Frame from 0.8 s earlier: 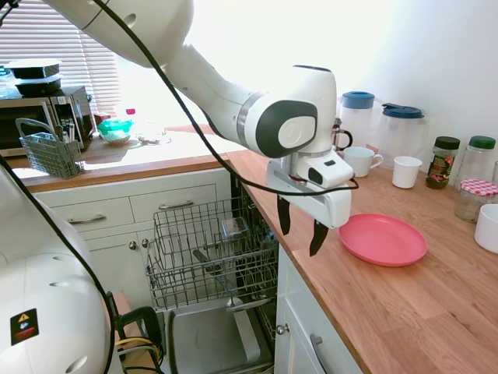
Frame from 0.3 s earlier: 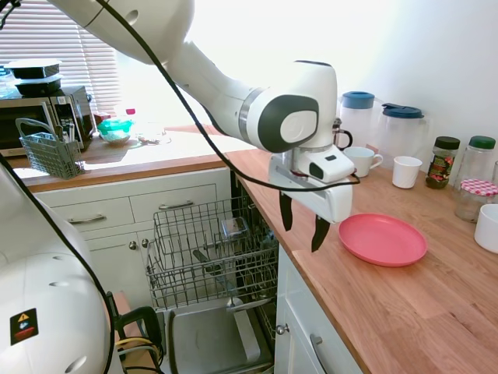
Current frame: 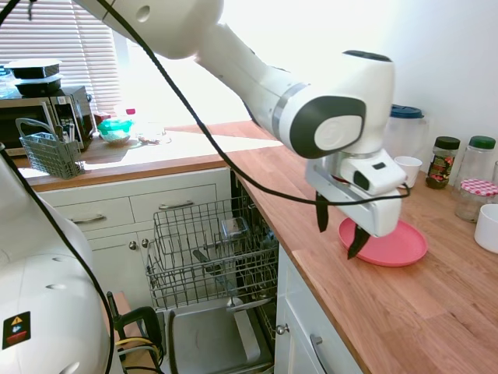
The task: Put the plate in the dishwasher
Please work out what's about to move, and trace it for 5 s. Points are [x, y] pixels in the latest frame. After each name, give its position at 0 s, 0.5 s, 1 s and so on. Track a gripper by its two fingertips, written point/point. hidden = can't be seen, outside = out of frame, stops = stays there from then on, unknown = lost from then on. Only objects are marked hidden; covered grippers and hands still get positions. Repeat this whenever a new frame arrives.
pink plate: [383, 239] [383, 239] [383, 239] [381, 238] [377, 235] [366, 233] [351, 180] [304, 137] [225, 164] [198, 194] [201, 215]
robot gripper: [322, 231]/[349, 259] [363, 234]/[387, 265] [372, 237]/[393, 268] [376, 243]/[391, 270] [381, 251]/[388, 266] [384, 252]/[386, 261] [376, 187]/[378, 194] [329, 131]/[331, 134] [240, 148]/[243, 148] [199, 174]/[202, 173] [198, 195]/[200, 193]

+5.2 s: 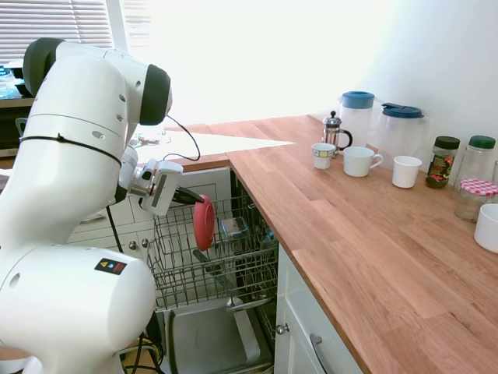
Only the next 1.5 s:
pink plate: [204, 223] [203, 228] [203, 232] [202, 237]
robot gripper: [201, 203]/[204, 201] [197, 213]/[202, 211] [193, 224]/[200, 221] [189, 234]/[198, 230]

